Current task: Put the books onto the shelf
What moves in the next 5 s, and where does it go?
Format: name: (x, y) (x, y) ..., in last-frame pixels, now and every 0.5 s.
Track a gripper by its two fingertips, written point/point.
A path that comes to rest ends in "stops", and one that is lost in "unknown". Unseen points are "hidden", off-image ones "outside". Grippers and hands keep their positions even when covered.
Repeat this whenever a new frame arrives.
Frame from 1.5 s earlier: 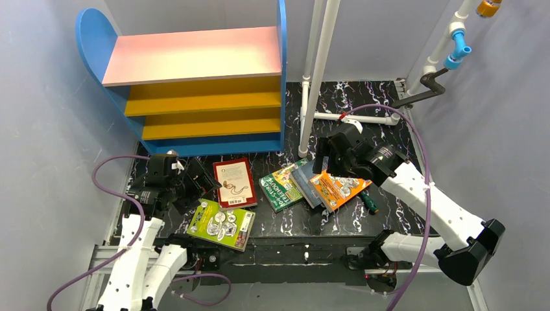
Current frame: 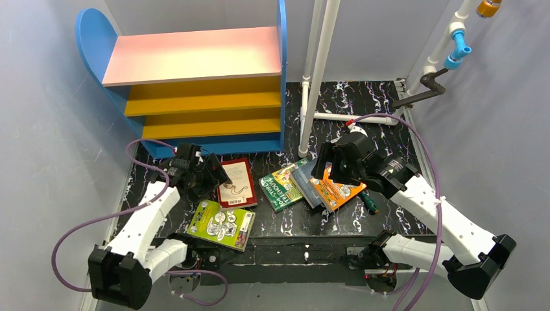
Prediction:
red and brown paperback book: (235, 183) (235, 183) (235, 183) (235, 183) (237, 181) (239, 179) (238, 179) (240, 176) (246, 174) (246, 166) (253, 157)
robot's left gripper: (210, 196)/(231, 182) (215, 195)/(233, 180) (213, 195)/(231, 179) (218, 198)/(235, 182) (226, 193)/(235, 183) (228, 188)/(230, 186) (227, 190)/(228, 188) (228, 184)/(230, 182) (233, 183)/(234, 181) (231, 176)/(232, 174) (220, 178)/(233, 161)
robot's right gripper: (313, 173)/(336, 177) (313, 173)/(337, 177) (314, 174)/(338, 178) (314, 174)/(338, 178) (314, 174)/(337, 178) (310, 174)/(333, 178) (305, 176)/(327, 179) (282, 176)/(300, 182) (258, 174)/(269, 183) (256, 174)/(257, 175) (264, 164)/(266, 164)

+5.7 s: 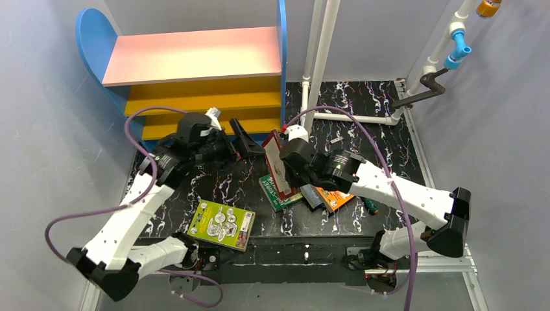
red and brown paperback book: (279, 165) (278, 171) (275, 173) (275, 176) (275, 173) (273, 167) (274, 169) (278, 171) (283, 167) (280, 166) (278, 156)
robot's left gripper: (245, 165)/(264, 150) (253, 155)/(272, 138) (251, 158)/(270, 141) (260, 157)/(263, 154) (257, 154)/(259, 152) (257, 151)/(260, 150) (254, 148)/(257, 149) (261, 147)/(262, 149) (260, 146)/(262, 147) (256, 144)/(258, 146) (229, 131)/(252, 137)
robot's right gripper: (288, 177)/(290, 176) (287, 182)/(289, 181) (282, 184)/(285, 182) (282, 188)/(285, 186) (278, 186)/(295, 175) (281, 176)/(302, 166) (302, 157)/(311, 154) (299, 168)/(298, 159) (292, 175)/(287, 166) (287, 172)/(287, 172) (285, 162)/(284, 162)

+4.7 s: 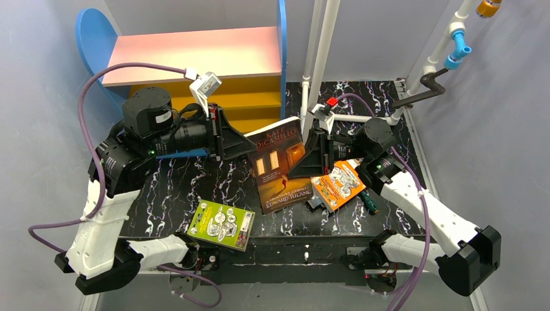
red and brown paperback book: (279, 166) (278, 150) (276, 149) (269, 149) (245, 106) (238, 57) (250, 31) (268, 28) stops
robot's left gripper: (254, 144)/(256, 145) (226, 140)/(249, 146) (256, 151)/(273, 155) (265, 147)/(267, 147) (230, 108)/(234, 107) (231, 36)/(236, 36) (252, 12)/(257, 13) (263, 20)/(268, 20) (262, 21)/(269, 21) (247, 21)/(279, 21) (246, 24)/(285, 23)
robot's right gripper: (287, 172)/(286, 171) (285, 159)/(284, 158) (283, 158)/(283, 157) (282, 158)/(282, 155) (304, 151)/(312, 143) (310, 152)/(321, 146) (309, 150)/(320, 146) (309, 153)/(320, 149) (309, 155)/(319, 151) stops

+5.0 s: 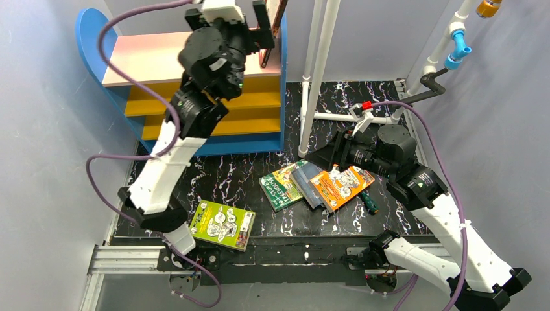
lime green book: (221, 224) (221, 224) (221, 224) (221, 224) (224, 221) (227, 219) (230, 216) (233, 213) (235, 211) (237, 209) (240, 207)
robot's left gripper: (223, 17)/(265, 12) (184, 84)/(223, 81) (196, 184)/(227, 177) (198, 234)/(221, 215) (206, 235)/(225, 214) (208, 233)/(228, 215) (218, 213)/(241, 201) (209, 187)/(233, 172) (206, 218)/(227, 201) (215, 215)/(235, 198) (217, 212)/(236, 195)
robot's right gripper: (305, 155)/(315, 153) (303, 158)/(312, 155) (284, 190)/(295, 186) (253, 202)/(266, 197) (249, 197)/(260, 195) (253, 199)/(264, 198) (258, 197)/(269, 195) (254, 193)/(266, 191) (250, 199)/(262, 196) (248, 205)/(259, 201) (247, 203)/(257, 201)

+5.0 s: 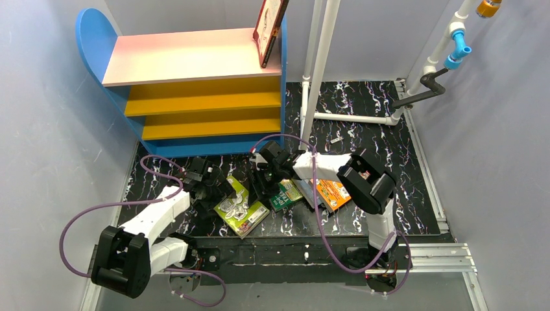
lime green book: (240, 207) (243, 209) (244, 210) (244, 209) (243, 209) (240, 210) (238, 211) (236, 213) (235, 210) (237, 195) (240, 188)
robot's left gripper: (217, 213)/(236, 196) (218, 211)/(236, 194) (219, 210)/(237, 193) (215, 211)/(235, 194) (221, 207)/(239, 190) (221, 207)/(239, 190) (221, 207)/(239, 191) (219, 207)/(232, 197) (223, 202)/(226, 199) (225, 179)/(229, 176) (230, 173)/(234, 171)
robot's right gripper: (248, 204)/(258, 202) (241, 196)/(248, 196) (243, 193)/(253, 194) (250, 195)/(262, 194) (245, 196)/(255, 196) (243, 193)/(251, 194) (243, 196)/(249, 197) (242, 198)/(248, 198) (241, 198)/(247, 199) (247, 185)/(253, 185) (249, 176)/(250, 177)

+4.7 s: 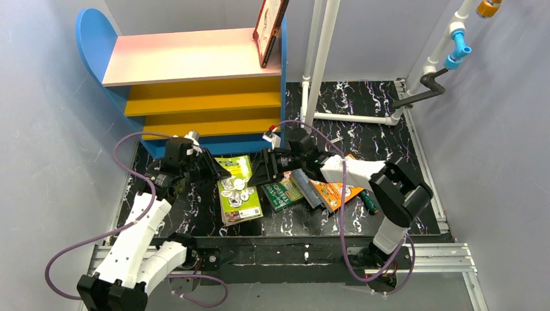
lime green book: (238, 190) (242, 187) (246, 183) (252, 175) (269, 185) (273, 187) (272, 188) (270, 191) (265, 197) (260, 203) (242, 197)
robot's left gripper: (225, 177)/(229, 175) (231, 173)/(235, 171) (212, 169)/(234, 160) (216, 178)/(238, 175) (230, 186)/(253, 195) (243, 188)/(267, 202) (243, 187)/(264, 200) (253, 190)/(266, 198) (254, 196)/(259, 199) (243, 203)/(249, 206) (222, 198)/(228, 199)
robot's right gripper: (248, 184)/(254, 184) (249, 176)/(250, 176) (254, 171)/(258, 172) (258, 163)/(264, 165) (272, 172)/(277, 174) (274, 173)/(279, 175) (273, 173)/(278, 175) (273, 175)/(278, 178) (267, 176)/(273, 179) (265, 177)/(280, 185) (281, 173)/(298, 181)

